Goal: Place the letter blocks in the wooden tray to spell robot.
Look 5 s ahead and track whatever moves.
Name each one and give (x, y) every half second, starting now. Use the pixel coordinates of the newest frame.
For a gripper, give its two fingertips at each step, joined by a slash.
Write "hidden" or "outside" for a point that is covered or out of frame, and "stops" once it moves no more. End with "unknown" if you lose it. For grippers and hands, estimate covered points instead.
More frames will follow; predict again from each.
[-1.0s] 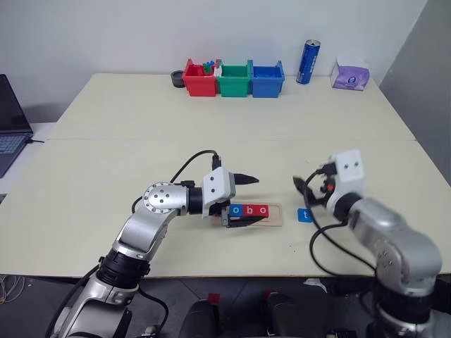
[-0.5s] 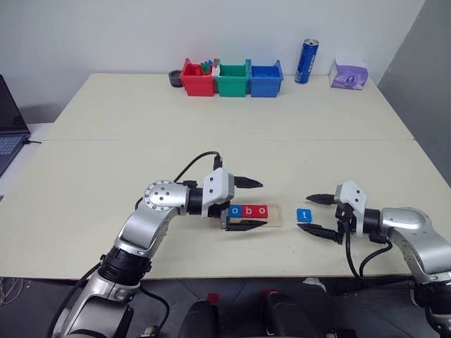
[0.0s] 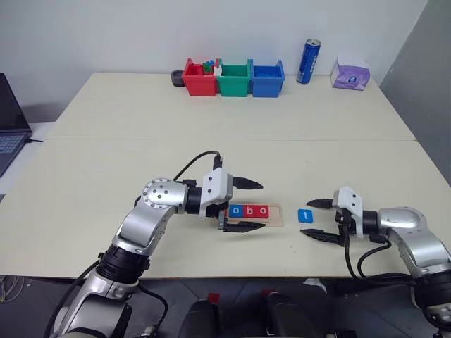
blue letter t block: (305, 215) (304, 214) (284, 208) (279, 210) (277, 211) (277, 212) (277, 213) (277, 213) (276, 213) stops
left gripper: (264, 187)/(266, 225) (265, 189)/(266, 227) (245, 193)/(245, 230) stops
right gripper: (306, 204)/(300, 230) (304, 207)/(301, 220) (283, 202)/(281, 216) (278, 204)/(276, 218) (276, 203)/(275, 218) (275, 200)/(274, 224) (284, 196)/(281, 217) (285, 206)/(284, 216) (284, 211)/(283, 215) (281, 210)/(281, 213) (278, 211)/(278, 213)

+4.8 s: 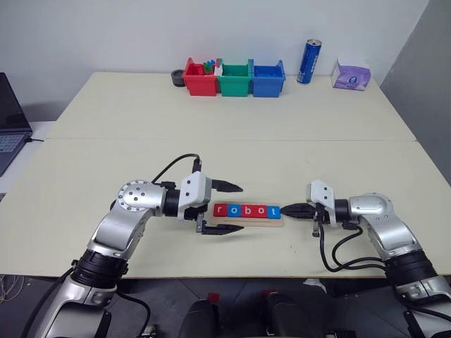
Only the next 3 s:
right gripper: (280, 209)/(280, 212) (275, 213)/(275, 215) (271, 216)/(271, 219) (267, 218)/(267, 221) (268, 215)/(268, 218) (273, 207)/(273, 213) (278, 200)/(277, 210)

